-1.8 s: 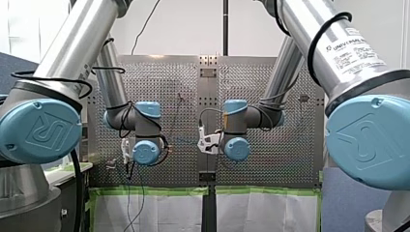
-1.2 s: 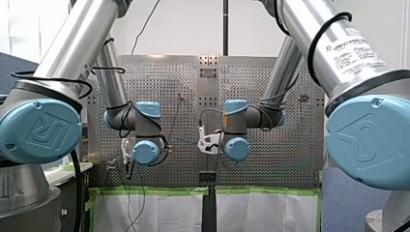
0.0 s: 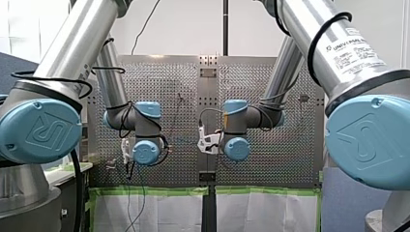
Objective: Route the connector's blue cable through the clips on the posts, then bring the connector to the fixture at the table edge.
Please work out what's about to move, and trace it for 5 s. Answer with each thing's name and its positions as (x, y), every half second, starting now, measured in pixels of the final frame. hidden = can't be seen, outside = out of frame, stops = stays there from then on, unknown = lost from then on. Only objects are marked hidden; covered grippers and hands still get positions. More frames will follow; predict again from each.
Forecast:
robot's left gripper: (161, 142) (161, 142) (161, 142) (161, 142) (161, 142) (161, 142) (161, 142) (161, 146) (161, 146) (161, 146) (163, 132)
robot's right gripper: (220, 137) (220, 137) (220, 137) (220, 137) (220, 137) (220, 137) (220, 137) (220, 137) (218, 146) (221, 157) (221, 141)

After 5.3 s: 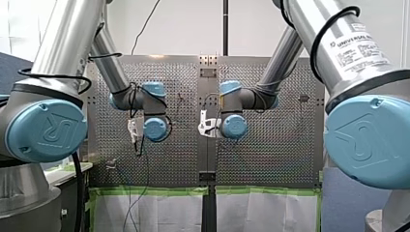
blue cable with connector: (149, 161) (151, 151) (153, 146) (155, 145) stops
robot's left gripper: (163, 120) (164, 100) (164, 101) (167, 99) (166, 97) (167, 101) (166, 97) (167, 99) (165, 99) stops
robot's right gripper: (221, 130) (222, 113) (223, 106) (226, 102) (226, 101) (226, 98) (231, 99) (229, 105) (228, 100) (227, 94) (227, 94)

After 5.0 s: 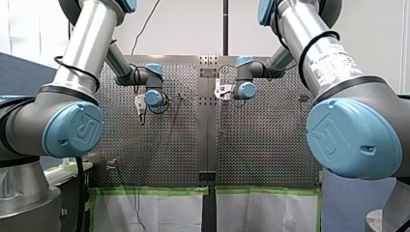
blue cable with connector: (156, 146) (158, 146) (161, 147) (164, 148) stops
robot's left gripper: (164, 100) (159, 103) (165, 101) (168, 101) (169, 101) (182, 97) (195, 100) (209, 103) (203, 104) (200, 91) (201, 88)
robot's right gripper: (227, 94) (227, 95) (226, 96) (226, 97) (230, 101) (233, 102) stops

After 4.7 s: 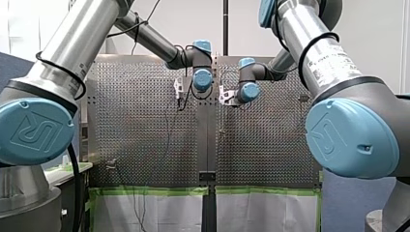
blue cable with connector: (167, 148) (167, 148) (167, 148) (167, 149) (167, 149) (167, 149) (167, 149) (167, 149) (166, 151) (163, 155) (161, 158)
robot's left gripper: (201, 87) (201, 90) (199, 98) (196, 94) (196, 99) (196, 95) (195, 95) (192, 96) (197, 100) (197, 110) (197, 117)

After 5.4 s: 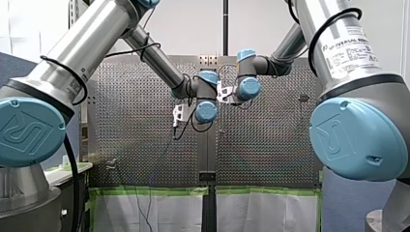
blue cable with connector: (161, 158) (160, 159) (160, 163) (160, 167) (162, 168) (163, 170) (165, 172) (166, 173) (167, 173) (168, 175) (170, 176)
robot's left gripper: (201, 117) (199, 121) (199, 121) (201, 129) (202, 128) (202, 130) (203, 131) (205, 135) (204, 135) stops
robot's right gripper: (234, 100) (233, 99) (239, 107) (244, 121) (251, 138) (254, 141) (253, 135) (254, 132) (257, 130) (260, 130) (262, 128)

